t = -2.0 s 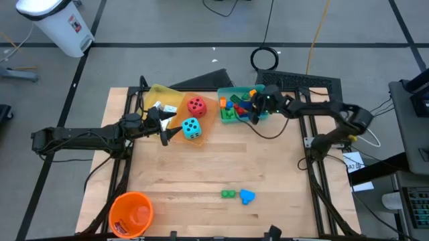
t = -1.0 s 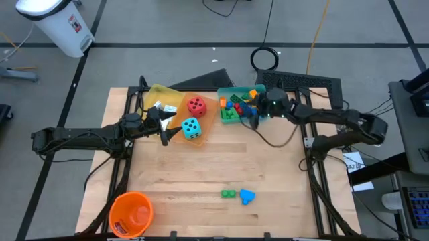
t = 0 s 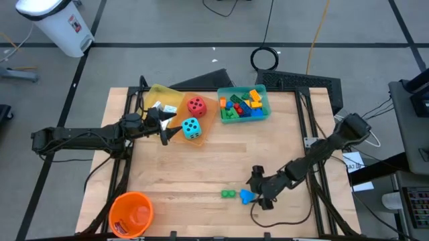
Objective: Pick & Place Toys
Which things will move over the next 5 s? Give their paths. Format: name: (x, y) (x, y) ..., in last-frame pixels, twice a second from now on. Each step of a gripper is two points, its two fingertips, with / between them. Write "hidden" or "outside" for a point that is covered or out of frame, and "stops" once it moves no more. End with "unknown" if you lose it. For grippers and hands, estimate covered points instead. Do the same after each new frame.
light blue toy block: (247, 196) (247, 196) (243, 193) (204, 178) (175, 167) (172, 166) (174, 165) (181, 166) (202, 168) (207, 173) (208, 176)
robot's left gripper: (177, 114)/(182, 126) (177, 115)/(183, 127) (177, 115)/(183, 127) (177, 115)/(183, 127) (179, 123)/(184, 133) (175, 146)/(180, 161) (170, 157)/(173, 173) (174, 163)/(176, 174) (207, 163)/(207, 176) (211, 169)/(211, 181) (210, 171)/(210, 183)
robot's right gripper: (250, 201)/(247, 185) (245, 203)/(242, 189) (243, 198)/(241, 188) (240, 190)/(238, 182) (238, 172)/(238, 169) (240, 172)/(239, 170) (240, 172)/(239, 170) (240, 172)/(239, 170) (235, 172)/(233, 165) (211, 176)/(209, 166) (212, 181)/(209, 172)

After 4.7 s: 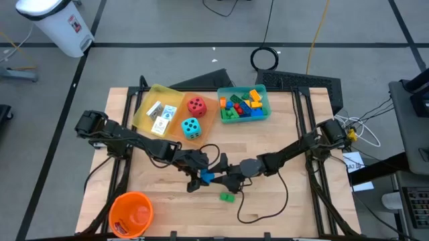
light blue toy block: (207, 176) (209, 176) (211, 175) (214, 173) (224, 157) (241, 116) (252, 102) (258, 104) stops
robot's left gripper: (210, 171)/(210, 183) (210, 171)/(210, 183) (213, 170)/(213, 181) (214, 167)/(213, 180) (206, 146)/(201, 162) (185, 130)/(185, 144) (181, 124)/(182, 137) (181, 124)/(182, 137) (183, 126)/(186, 137) (210, 164)/(207, 180) (225, 187)/(220, 203)
robot's right gripper: (210, 180)/(207, 172) (213, 181)/(210, 170) (210, 180)/(207, 171) (210, 177)/(209, 174) (222, 160)/(222, 155) (241, 116)/(242, 112) (252, 99)/(254, 96) (256, 105)/(260, 101) (254, 107)/(261, 98) (252, 132)/(253, 119) (252, 139)/(252, 127)

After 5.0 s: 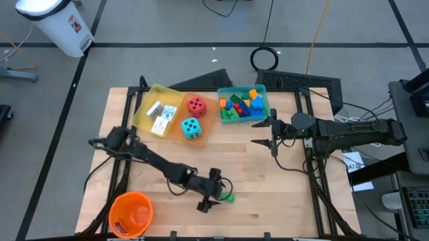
green two-stud toy block: (227, 197) (229, 188) (231, 178) (233, 169) (233, 153) (233, 152) (233, 153) (232, 154) (239, 152) (246, 150) (247, 145)
robot's left gripper: (225, 187)/(220, 203) (228, 189)/(223, 203) (227, 192)/(226, 197) (230, 167)/(230, 172) (228, 148)/(229, 154) (229, 149)/(230, 154) (229, 151)/(230, 156) (230, 148)/(231, 156) (201, 127)/(203, 145) (164, 116)/(165, 135) (170, 128)/(171, 143)
robot's right gripper: (252, 139)/(252, 127) (252, 139)/(252, 127) (252, 139)/(252, 127) (252, 141)/(252, 130) (248, 150)/(248, 136) (237, 161)/(234, 147) (232, 162)/(230, 151) (231, 156)/(230, 152) (237, 154)/(236, 150) (246, 151)/(245, 147) (246, 151)/(246, 147)

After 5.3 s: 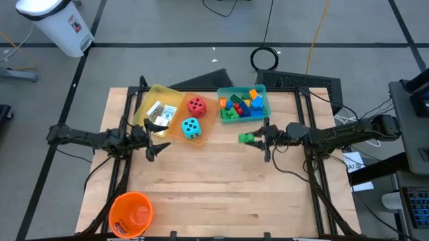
green two-stud toy block: (246, 138) (247, 99) (244, 103) stops
robot's right gripper: (245, 141)/(245, 137) (244, 101)/(247, 99) (246, 100)/(253, 92) (269, 112)/(276, 99) (275, 119)/(280, 107) stops

